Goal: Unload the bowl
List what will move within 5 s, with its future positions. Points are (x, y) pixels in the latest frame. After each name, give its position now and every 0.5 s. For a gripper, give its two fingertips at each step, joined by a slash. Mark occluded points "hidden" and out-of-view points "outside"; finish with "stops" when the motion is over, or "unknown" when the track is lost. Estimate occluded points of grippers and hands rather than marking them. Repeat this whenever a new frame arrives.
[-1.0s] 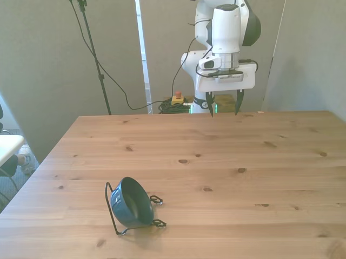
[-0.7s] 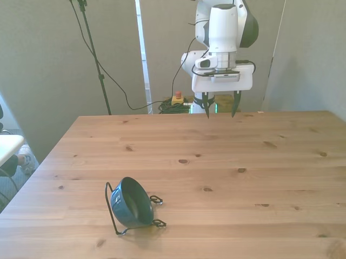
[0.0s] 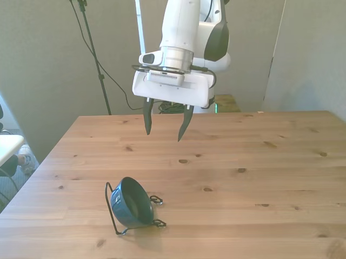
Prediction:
blue bowl: (132, 203) (132, 203) (132, 203) (132, 203) (132, 203) (132, 203) (133, 203) (139, 201) (191, 183) (203, 155) (214, 164)
gripper: (150, 132)/(178, 138) (133, 153)/(160, 164) (117, 166)/(143, 181) (116, 175)/(142, 192) (113, 176)/(138, 193) (116, 180)/(131, 192) (117, 181)/(122, 186) (121, 180)/(121, 180) (176, 171)/(176, 171) (181, 140)/(181, 140) (196, 162)/(196, 162)

